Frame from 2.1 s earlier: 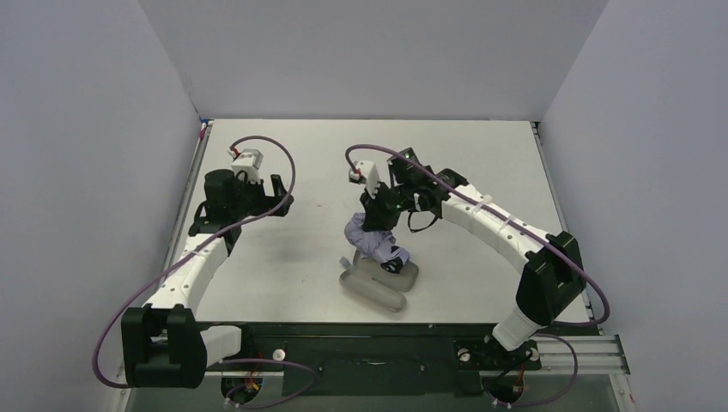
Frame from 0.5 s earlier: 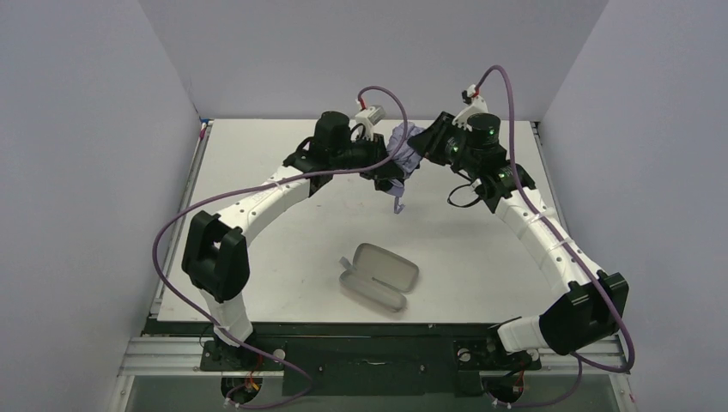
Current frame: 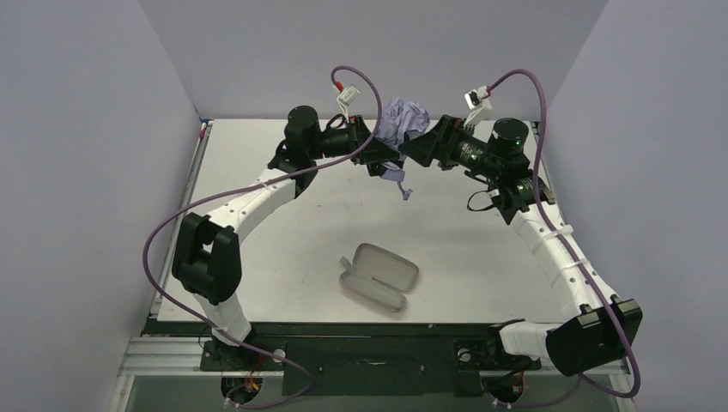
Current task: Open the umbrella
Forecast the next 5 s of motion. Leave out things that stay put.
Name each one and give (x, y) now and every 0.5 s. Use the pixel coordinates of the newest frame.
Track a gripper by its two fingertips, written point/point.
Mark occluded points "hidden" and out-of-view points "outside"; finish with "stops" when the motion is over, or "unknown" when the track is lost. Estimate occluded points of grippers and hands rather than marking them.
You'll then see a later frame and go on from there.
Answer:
lavender and black folding umbrella: (400, 134) (403, 138) (411, 120) (423, 100) (434, 80) (439, 86) (438, 97) (426, 108) (429, 107) (437, 105) (445, 99)
robot's left gripper: (398, 154)/(399, 155) (403, 160)/(403, 161) (354, 127)/(363, 133) (401, 143)/(410, 153) (413, 148)/(413, 148) (394, 174)/(394, 174) (374, 127)/(391, 147) (394, 151)/(406, 168) (395, 168)/(401, 175) (385, 189)/(389, 195) (373, 211)/(377, 217)
robot's right gripper: (401, 145)/(416, 147) (389, 139)/(392, 138) (415, 100)/(418, 101) (422, 76)/(426, 79) (424, 73)/(428, 76) (444, 54)/(447, 56) (427, 91)/(433, 92) (418, 95)/(424, 96) (422, 97)/(429, 98) (444, 81)/(450, 83) (459, 61)/(465, 64)

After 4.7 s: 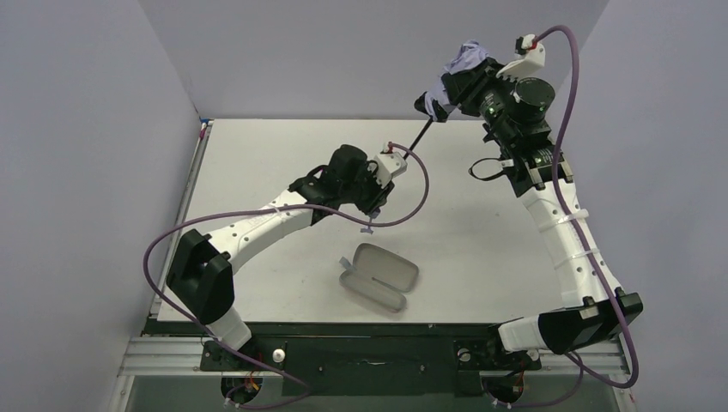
lavender and black folding umbrella: (441, 102) (447, 97) (437, 99) (423, 110) (410, 118) (408, 116) (397, 112) (396, 111) (398, 109) (399, 112) (400, 115)
robot's left gripper: (380, 196)/(385, 202) (372, 213)/(376, 218) (367, 190)/(386, 216) (373, 98)/(394, 126) (395, 110)/(407, 130) (403, 130)/(403, 130) (393, 121)/(394, 122) (394, 119)/(395, 120) (394, 118)/(395, 119) (394, 120)/(395, 121) (396, 125)/(397, 126)
robot's right gripper: (448, 75)/(454, 77) (459, 63)/(464, 65) (447, 68)/(452, 70) (427, 77)/(431, 78) (406, 88)/(408, 88) (399, 94)/(403, 93) (408, 110)/(423, 109) (408, 115)/(420, 114) (409, 110)/(415, 110) (411, 105)/(411, 105) (417, 113)/(417, 113)

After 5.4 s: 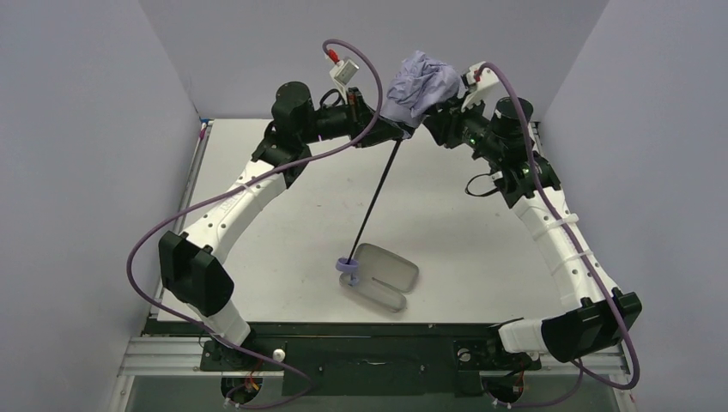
lavender and black folding umbrella: (406, 118) (398, 133) (390, 147) (385, 153) (383, 151) (398, 137) (407, 120) (393, 119) (372, 129) (366, 124) (361, 118)
robot's left gripper: (401, 129)/(402, 130) (389, 122)/(390, 124) (379, 137)/(380, 139) (380, 145)/(380, 147) (386, 147)/(385, 149) (372, 118)/(377, 152) (311, 83)/(338, 104) (353, 92)/(367, 94) (368, 90)/(368, 90) (357, 90)/(357, 90) (388, 95)/(389, 95)
robot's right gripper: (425, 119)/(430, 117) (454, 131)/(475, 130) (461, 121)/(482, 117) (411, 166)/(429, 149) (401, 188)/(408, 180) (417, 176)/(418, 175) (423, 148)/(423, 148) (403, 155)/(404, 155) (396, 163)/(399, 160) (440, 170)/(466, 156) (456, 165)/(484, 157)

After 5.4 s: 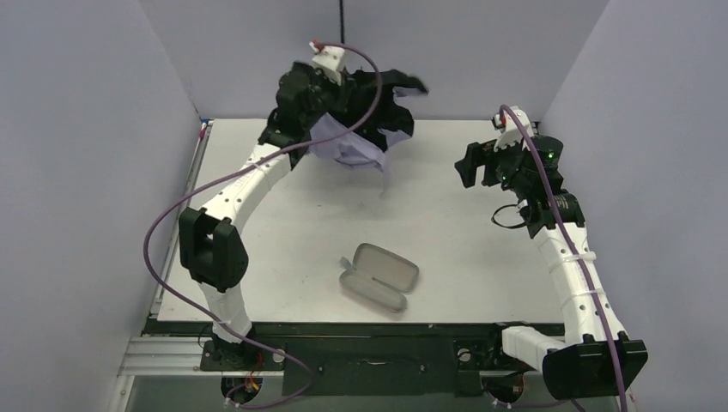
lavender and black folding umbrella: (357, 114) (381, 127) (399, 134) (410, 137) (411, 137) (413, 142) (415, 153) (414, 166) (411, 177) (416, 181) (423, 177)
robot's left gripper: (356, 78)/(356, 79) (382, 79)/(382, 79) (393, 85)/(394, 86) (397, 93)/(398, 93) (403, 98)/(404, 99) (403, 101)/(404, 101) (396, 75)/(405, 81) (397, 49)/(397, 49) (404, 63)/(404, 63) (404, 67)/(407, 70) (359, 126)/(370, 138)
robot's right gripper: (457, 163)/(484, 155) (440, 147)/(456, 140) (392, 141)/(404, 133) (387, 125)/(401, 117) (385, 125)/(396, 117) (388, 124)/(390, 121) (394, 140)/(397, 138) (394, 148)/(396, 146) (391, 110)/(408, 97) (389, 99)/(389, 99) (399, 94)/(400, 94)

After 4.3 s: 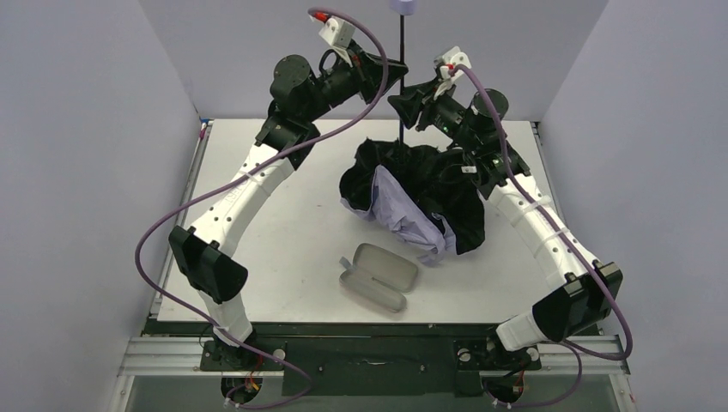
lavender and black folding umbrella: (412, 182) (422, 178) (420, 174) (422, 172) (435, 167) (436, 154) (422, 156) (412, 158) (407, 165) (402, 169) (400, 164)
robot's left gripper: (407, 65)/(407, 65) (363, 99)/(375, 110) (372, 144)/(380, 155) (392, 159)/(392, 159) (386, 152)/(386, 152) (362, 191)/(362, 191) (377, 121)/(385, 138) (409, 178)/(410, 183) (392, 134)/(400, 146) (405, 105)/(412, 115) (407, 115)/(410, 119)
robot's right gripper: (391, 96)/(397, 91) (397, 98)/(397, 97) (399, 92)/(399, 92) (401, 91)/(402, 90) (418, 90)/(418, 90) (435, 54)/(435, 54) (413, 67)/(414, 67) (415, 59)/(416, 58) (412, 61)/(413, 61) (405, 63)/(405, 62) (405, 60)/(405, 60)

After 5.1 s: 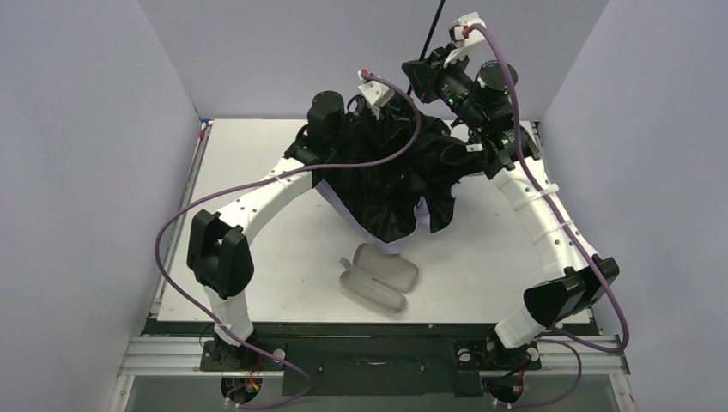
lavender and black folding umbrella: (399, 163) (398, 160) (395, 155) (401, 133) (400, 134) (399, 137) (403, 145) (406, 157) (407, 144) (400, 148) (398, 149)
robot's left gripper: (405, 116)/(408, 120) (398, 117)/(403, 123) (392, 111)/(399, 121) (383, 112)/(393, 130) (404, 114)/(405, 118) (423, 119)/(423, 122) (430, 133)/(431, 158) (419, 125)/(425, 157) (398, 117)/(413, 140) (343, 141)/(356, 153) (365, 112)/(381, 133)
robot's right gripper: (405, 63)/(405, 62) (401, 68)/(401, 68) (401, 71)/(402, 71) (417, 48)/(417, 48) (417, 51)/(417, 51) (414, 51)/(415, 50) (417, 62)/(418, 62) (421, 55)/(422, 55) stops

